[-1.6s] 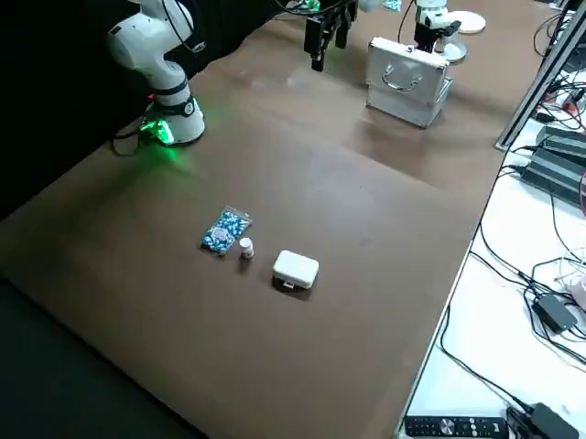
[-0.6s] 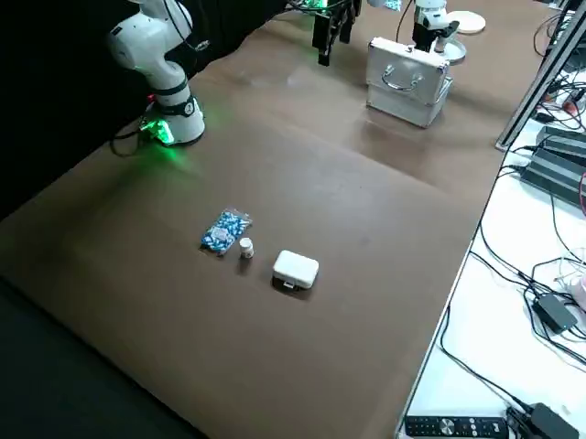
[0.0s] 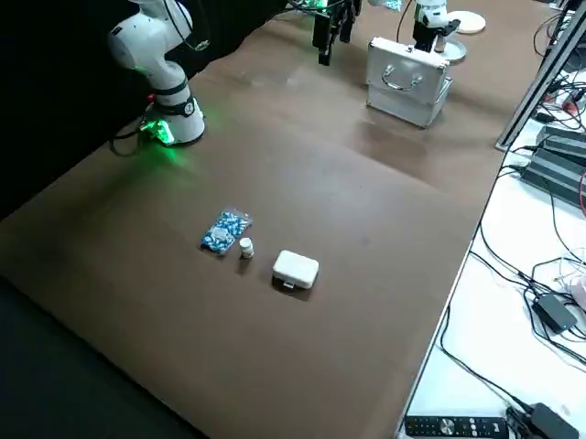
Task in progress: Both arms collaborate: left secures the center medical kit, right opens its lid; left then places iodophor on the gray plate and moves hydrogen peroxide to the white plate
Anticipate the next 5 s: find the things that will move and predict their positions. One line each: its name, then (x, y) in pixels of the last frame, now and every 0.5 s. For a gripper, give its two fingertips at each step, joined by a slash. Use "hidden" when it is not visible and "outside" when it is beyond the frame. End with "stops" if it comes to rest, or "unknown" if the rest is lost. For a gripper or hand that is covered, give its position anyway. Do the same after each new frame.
robot's left gripper: (416, 73)/(421, 67) (416, 73)/(421, 68) (414, 74)/(420, 69) (412, 76)/(418, 72) (413, 76)/(417, 73) (412, 76)/(416, 73) (416, 69)/(419, 66) (429, 51)/(429, 49) (445, 33)/(443, 32) (462, 12)/(459, 10) outside

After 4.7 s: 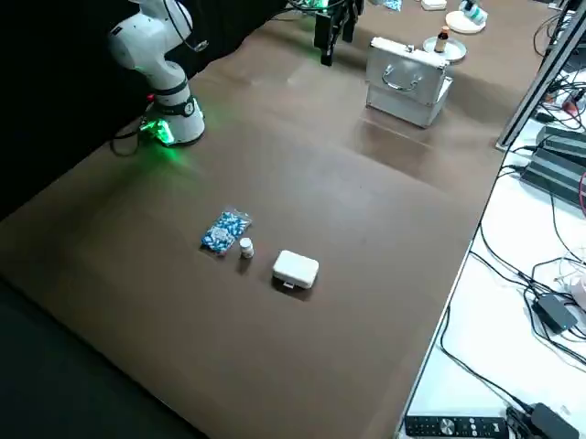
white bottle with teal label: (473, 13) (478, 8) (483, 3) (483, 1) (475, 5) (469, 11) stops
robot's left gripper: (470, 4)/(465, 3) outside outside outside outside (478, 1)/outside (477, 1)/(470, 1) (476, 1)/(469, 1) (479, 0)/(470, 0) outside outside
robot's right gripper: (327, 64)/(346, 42) (333, 65)/(351, 43) (333, 65)/(352, 44) (331, 66)/(350, 45) (324, 67)/(345, 46) (318, 67)/(340, 46) (321, 72)/(340, 49) (335, 60)/(350, 37) (340, 56)/(354, 34) (343, 55)/(356, 34) (347, 57)/(361, 36)

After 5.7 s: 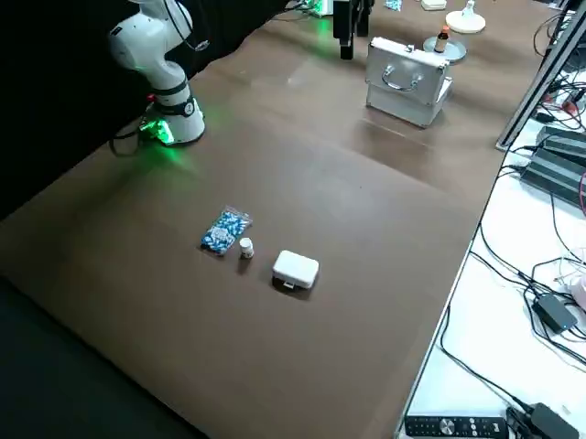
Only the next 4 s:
robot's right gripper: (347, 58)/(361, 37) (341, 63)/(357, 42) (341, 63)/(357, 42) (339, 64)/(355, 43) (335, 64)/(352, 43) (333, 65)/(350, 44) stops

